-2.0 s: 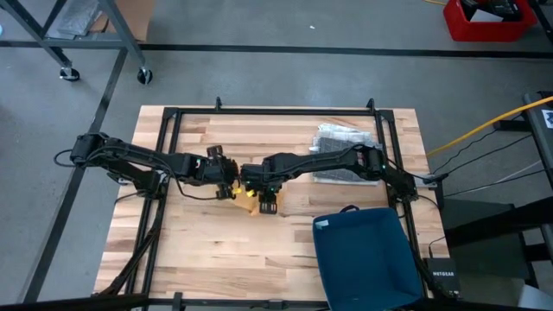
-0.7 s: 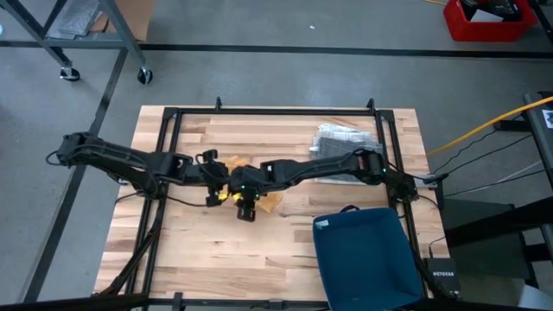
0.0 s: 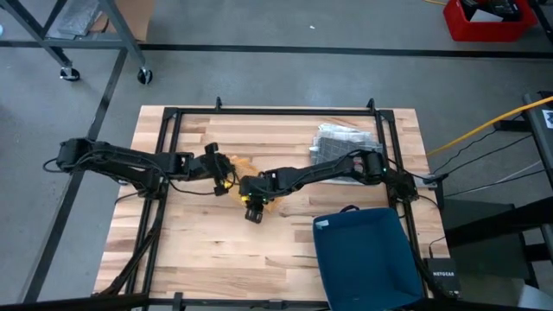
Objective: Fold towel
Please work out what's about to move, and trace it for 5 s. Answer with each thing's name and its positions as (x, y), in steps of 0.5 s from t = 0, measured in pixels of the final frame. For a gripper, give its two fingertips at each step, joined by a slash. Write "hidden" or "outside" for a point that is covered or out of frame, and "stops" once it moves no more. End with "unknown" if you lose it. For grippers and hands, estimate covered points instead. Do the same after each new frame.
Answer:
yellow towel: (252, 186) (249, 193) (251, 198) (253, 202) (257, 204) (258, 206) stops
robot's left gripper: (234, 167)/(235, 168) (228, 172)/(228, 172) (229, 187)/(229, 188) (228, 187)/(228, 187) (227, 184)/(230, 191) (235, 181)/(237, 188) (235, 181)/(238, 188) (235, 181)/(238, 188) (242, 175)/(245, 181) (242, 187)/(242, 193) (227, 216)/(227, 221)
robot's right gripper: (249, 208)/(251, 199) (259, 224)/(262, 216) (269, 229)/(270, 221) (265, 215)/(265, 205) (261, 205)/(263, 195) (282, 193)/(284, 182) (299, 194)/(299, 183) (291, 190)/(294, 181) (284, 205)/(288, 200) (281, 199)/(286, 195) (272, 197)/(277, 194)

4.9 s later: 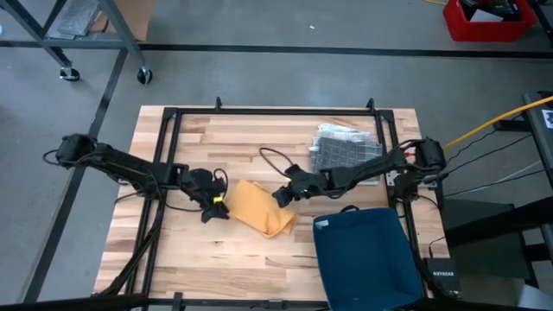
yellow towel: (260, 208) (260, 208) (260, 208) (261, 208) (263, 208) (262, 206) (257, 202) (258, 190) (269, 173) (291, 164) (322, 162)
robot's left gripper: (229, 212)/(229, 217) (225, 215)/(227, 220) (225, 213)/(229, 215) (231, 221)/(236, 221) (243, 215)/(248, 214) (247, 200)/(251, 200) (256, 191)/(256, 192) (263, 185)/(263, 185) (272, 171)/(272, 171) (289, 162)/(289, 162) (321, 161)/(321, 161)
robot's right gripper: (273, 195)/(279, 192) (270, 197)/(275, 193) (270, 201)/(276, 197) (270, 201)/(276, 198) (270, 202)/(276, 198) (264, 206)/(270, 203) (257, 200)/(262, 197) (256, 190)/(262, 188) (260, 178)/(267, 175) (280, 170)/(288, 167) (312, 167)/(320, 167)

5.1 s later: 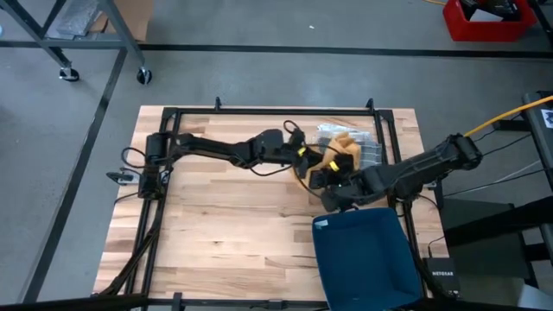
yellow towel: (328, 162) (347, 166) (349, 163) (344, 159) (341, 156) stops
robot's left gripper: (327, 161)/(327, 161) (346, 166)/(346, 166) (346, 157)/(346, 157) (339, 141)/(339, 141) (339, 142)/(339, 142) (338, 147)/(338, 147) (337, 151)/(337, 151) (335, 145)/(335, 145) (333, 144)/(333, 144) (335, 152)/(335, 152) (336, 153)/(336, 153)
robot's right gripper: (315, 168)/(324, 168) (339, 172)/(347, 173) (345, 169)/(345, 169) (345, 164)/(347, 164) (339, 169)/(341, 169) (335, 174)/(338, 175) (335, 185)/(340, 185) (332, 186)/(344, 186) (350, 153)/(363, 151) (363, 156)/(376, 154) (361, 164)/(373, 164)

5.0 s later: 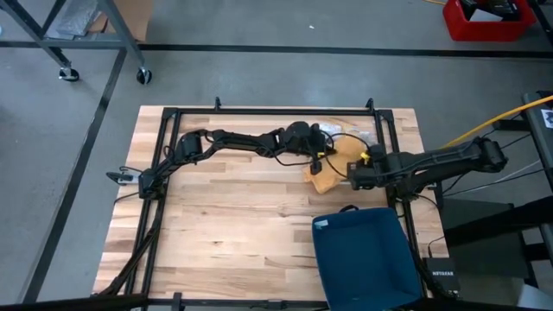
robot's left gripper: (336, 153)/(336, 153) (339, 142)/(339, 142) (336, 146)/(336, 146) (336, 149)/(336, 149) (339, 163)/(339, 163) (338, 155)/(338, 155) (337, 148)/(337, 148) (333, 152)/(332, 153) (326, 164)/(326, 164) (320, 180)/(320, 180) (317, 180)/(317, 180)
robot's right gripper: (361, 164)/(373, 164) (357, 174)/(369, 173) (355, 173)/(367, 172) (347, 147)/(358, 146) (336, 131)/(348, 130) (354, 149)/(366, 147) (361, 158)/(373, 156) (366, 153)/(377, 151) (359, 147)/(370, 148) (338, 153)/(347, 152) (324, 156)/(332, 153)

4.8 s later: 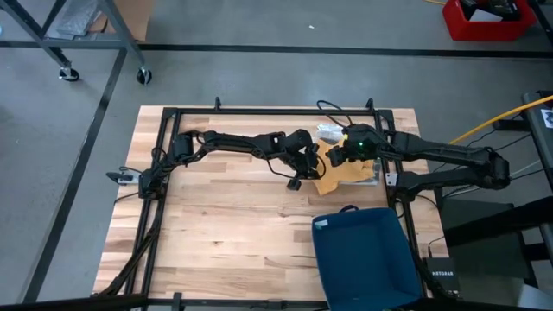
yellow towel: (340, 165) (340, 165) (340, 165) (340, 163) (340, 161) (340, 160) (340, 158) (340, 155) stops
robot's left gripper: (320, 178)/(319, 179) (320, 178)/(320, 178) (322, 172)/(321, 172) (323, 168)/(323, 168) (321, 154)/(321, 154) (321, 144)/(321, 144) (322, 167)/(322, 167) (325, 175)/(325, 175) (314, 164)/(314, 164) (317, 162)/(317, 162) (331, 141)/(331, 141)
robot's right gripper: (327, 155)/(336, 152) (323, 160)/(330, 157) (339, 158)/(339, 158) (364, 154)/(365, 154) (367, 159)/(367, 159) (363, 148)/(363, 148) (353, 159)/(353, 158) (354, 169)/(354, 168) (380, 166)/(380, 166) (374, 161)/(374, 161) (369, 163)/(369, 163)

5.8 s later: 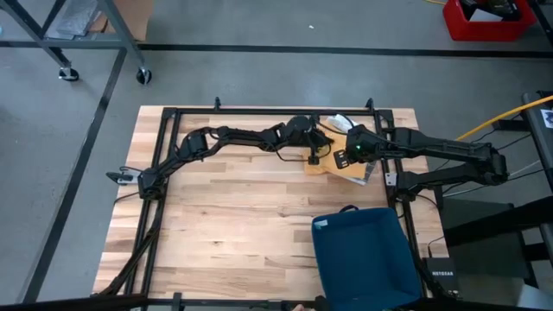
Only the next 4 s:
robot's left gripper: (334, 139)/(334, 139) (329, 160)/(329, 160) (332, 154)/(332, 154) (335, 141)/(335, 141) (332, 139)/(332, 139) (314, 153)/(314, 153) (289, 172)/(289, 172) (290, 197)/(290, 197) (290, 199)/(290, 199)
robot's right gripper: (345, 155)/(345, 155) (341, 159)/(341, 159) (339, 159)/(339, 159) (343, 152)/(343, 152) (352, 141)/(352, 141) (363, 130)/(363, 130) (361, 131)/(361, 131) (364, 141)/(364, 141) (361, 143)/(362, 143)

